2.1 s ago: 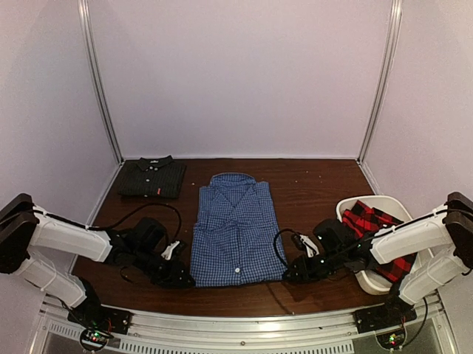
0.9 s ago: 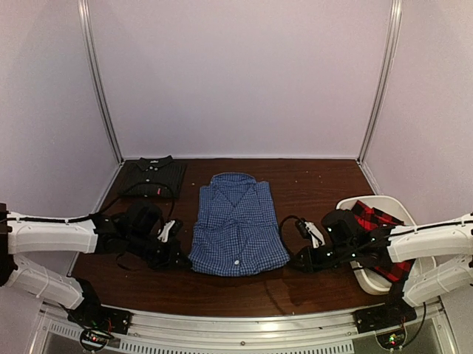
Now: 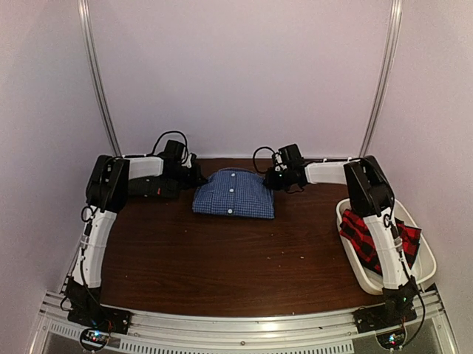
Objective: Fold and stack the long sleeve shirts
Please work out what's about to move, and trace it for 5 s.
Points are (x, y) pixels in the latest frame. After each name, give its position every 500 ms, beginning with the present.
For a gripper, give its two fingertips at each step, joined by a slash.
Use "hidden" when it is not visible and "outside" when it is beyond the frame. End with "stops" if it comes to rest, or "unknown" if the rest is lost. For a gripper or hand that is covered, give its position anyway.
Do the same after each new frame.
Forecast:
blue checked shirt: (234, 195) (243, 233) (247, 232) (248, 232) (248, 232) (248, 232) (248, 231) (248, 231) (249, 233) stops
robot's left gripper: (207, 183)/(208, 183) (208, 216)/(208, 216) (205, 214)/(206, 214) (205, 208)/(206, 208) (201, 199)/(209, 195) (230, 217)/(234, 215) (216, 211)/(220, 210) (209, 203)/(214, 202) (211, 255)/(217, 254) (206, 252)/(213, 251) (195, 239)/(204, 237)
robot's right gripper: (264, 184)/(264, 184) (270, 212)/(270, 212) (281, 202)/(281, 202) (287, 205)/(287, 205) (281, 197)/(293, 198) (262, 206)/(270, 206) (269, 207)/(278, 208) (271, 195)/(282, 195) (269, 232)/(280, 230) (279, 244)/(290, 243) (289, 259)/(297, 257)

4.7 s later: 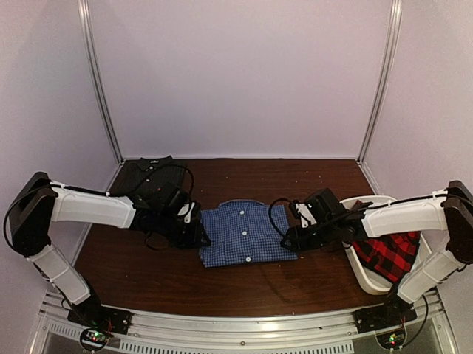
blue checked shirt: (246, 234) (245, 234) (245, 234) (237, 235) (229, 236) (219, 236) (204, 223) (188, 209) (188, 205) (214, 215) (228, 223)
robot's left gripper: (202, 245)/(210, 243) (196, 239)/(206, 236) (201, 240)/(210, 237) (209, 239)/(216, 236) (213, 240)/(213, 239) (185, 225)/(185, 225) (172, 192)/(173, 192) (184, 176)/(185, 175) (197, 179)/(197, 179) (250, 194)/(261, 188) (210, 187)/(223, 181)
robot's right gripper: (281, 245)/(291, 244) (289, 259)/(297, 258) (288, 259)/(296, 258) (284, 238)/(295, 237) (279, 220)/(290, 220) (243, 215)/(253, 214) (204, 224)/(212, 223) (174, 215)/(181, 217) (196, 216)/(204, 219) (257, 172)/(269, 176) (261, 196)/(275, 198)

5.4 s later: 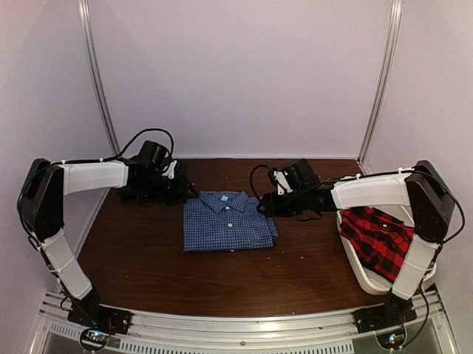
blue checked shirt: (228, 223) (228, 223) (236, 226) (249, 236) stops
robot's left gripper: (187, 201)/(198, 196) (189, 209)/(197, 206) (201, 218)/(208, 216) (204, 225)/(214, 224) (215, 193)/(227, 191) (216, 206)/(228, 205) (224, 202)/(226, 202) (227, 199)/(228, 199) (231, 196)/(231, 196) (232, 203)/(234, 203) (204, 188)/(222, 186)
robot's right gripper: (258, 209)/(270, 209) (251, 208)/(261, 208) (254, 237)/(265, 234) (271, 244)/(283, 241) (274, 203)/(285, 204) (273, 214)/(282, 214) (275, 212)/(282, 212) (279, 214)/(280, 214) (288, 206)/(288, 206) (288, 218)/(293, 218) (266, 205)/(286, 203)

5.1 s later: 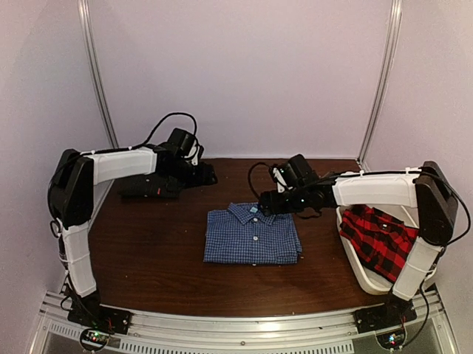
dark pinstriped shirt: (152, 178) (152, 178) (152, 178) (153, 181) (153, 184) (155, 195) (159, 221) (162, 229) stops
robot's left gripper: (199, 185)/(217, 182) (164, 209)/(181, 201) (151, 203)/(162, 192) (160, 198)/(166, 191) (164, 195)/(164, 194) (154, 216)/(154, 216) (162, 244)/(163, 244) (171, 257)/(172, 257) (175, 258)/(186, 253) (197, 232)/(212, 228) (204, 236)/(217, 233)
robot's right gripper: (258, 207)/(279, 205) (225, 225)/(250, 220) (233, 218)/(259, 213) (246, 208)/(273, 203) (256, 203)/(284, 199) (259, 205)/(286, 199) (258, 205)/(285, 200) (256, 209)/(283, 203) (261, 209)/(287, 204) (273, 210)/(300, 208) (283, 220)/(306, 222)

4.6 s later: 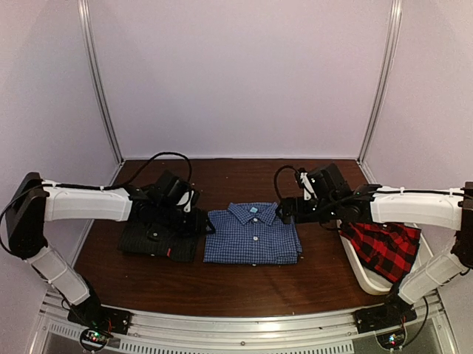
blue checked shirt: (252, 235) (252, 235) (252, 235) (253, 235) (253, 236) (253, 235) (242, 222) (196, 212) (162, 219) (157, 225) (159, 228)
robot's left gripper: (199, 234)/(214, 230) (204, 237)/(217, 234) (209, 237)/(220, 235) (215, 236)/(222, 235) (221, 234)/(222, 234) (222, 232)/(223, 232) (211, 215)/(212, 215) (163, 205)/(164, 205) (135, 212)/(136, 212) (129, 218)/(131, 218) (118, 223)/(130, 220)
robot's right gripper: (277, 211)/(303, 210) (283, 221)/(306, 223) (282, 231)/(301, 233) (275, 232)/(289, 233) (279, 236)/(282, 237) (280, 234)/(281, 234) (270, 216)/(271, 216) (220, 204)/(221, 204) (180, 211)/(181, 211) (177, 218)/(180, 219) (192, 228)/(201, 230)

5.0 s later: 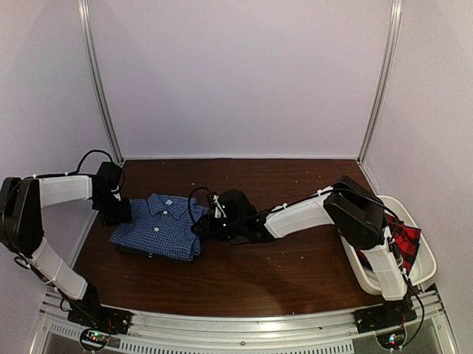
blue checked shirt: (159, 228) (159, 228) (159, 228) (159, 228) (159, 228) (159, 228) (159, 228) (156, 229) (135, 236) (116, 245) (104, 249)
dark pinstriped shirt: (162, 232) (162, 232) (162, 232) (162, 232) (162, 232) (162, 232) (162, 232) (158, 233) (136, 241) (118, 249) (107, 254)
robot's left gripper: (119, 223)/(130, 220) (110, 219)/(130, 213) (108, 208)/(132, 200) (151, 193)/(177, 188) (209, 206)/(236, 205) (222, 209)/(248, 208) (212, 213)/(237, 211) (204, 214)/(229, 211) (181, 221)/(206, 217) (159, 232)/(184, 227) (149, 236)/(174, 231)
robot's right gripper: (192, 229)/(200, 231) (195, 216)/(211, 218) (200, 199)/(225, 201) (231, 183)/(258, 185) (263, 181)/(291, 183) (277, 180)/(306, 183) (279, 179)/(308, 182) (278, 181)/(307, 184) (276, 184)/(305, 187) stops

